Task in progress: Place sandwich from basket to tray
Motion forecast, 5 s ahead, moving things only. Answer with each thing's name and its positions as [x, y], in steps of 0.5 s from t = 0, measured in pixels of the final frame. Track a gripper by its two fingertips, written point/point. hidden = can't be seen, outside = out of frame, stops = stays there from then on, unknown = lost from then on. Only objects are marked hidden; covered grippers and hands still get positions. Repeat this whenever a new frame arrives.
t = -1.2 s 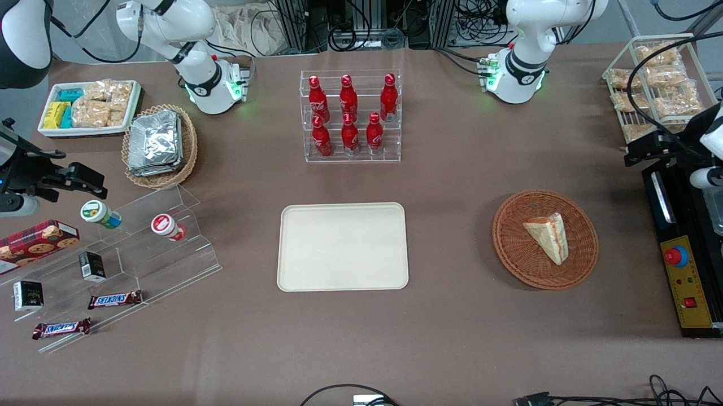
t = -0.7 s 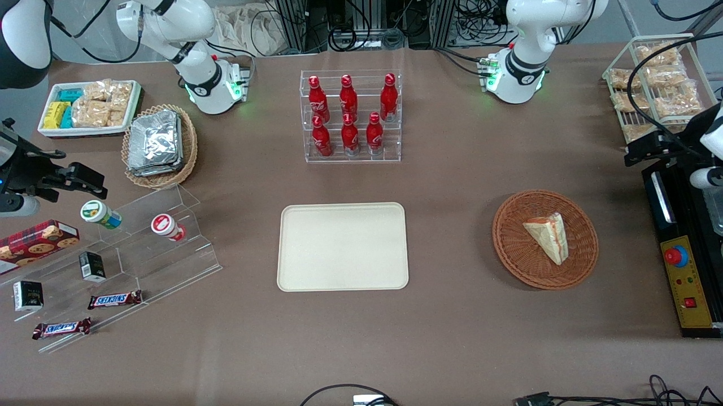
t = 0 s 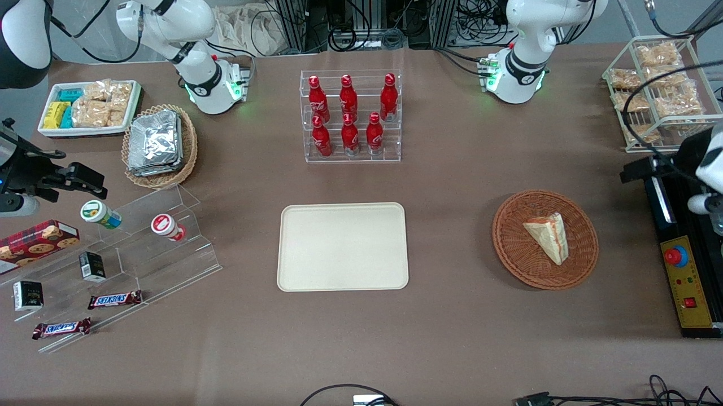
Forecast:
wrapped triangular sandwich: [549, 236] [549, 236] [549, 236] [549, 236] [549, 236] [558, 234] [491, 234] hidden hidden hidden [386, 247]
gripper: [623, 179]/[668, 173] [589, 227]/[623, 212] [557, 247]/[582, 228] [544, 245]/[567, 226] [543, 240]/[556, 229] [552, 235]/[563, 229] [500, 232]/[508, 231] [415, 236]/[422, 236] [388, 234]/[394, 234] [383, 243]/[401, 243] [430, 240]/[468, 237]

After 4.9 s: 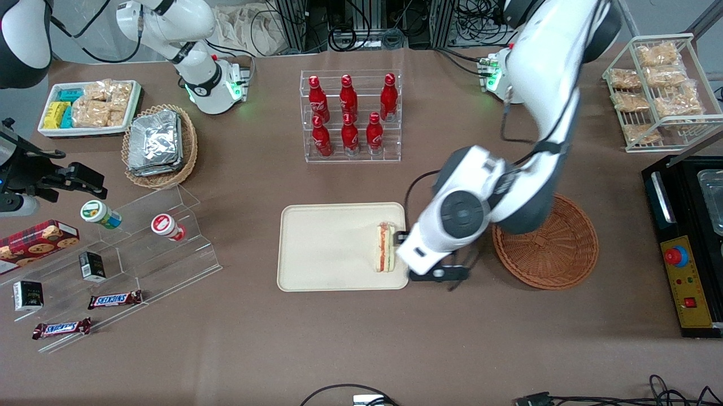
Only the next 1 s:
gripper: [404, 244]/[440, 243] [535, 203]/[581, 197] [599, 164]/[646, 159]

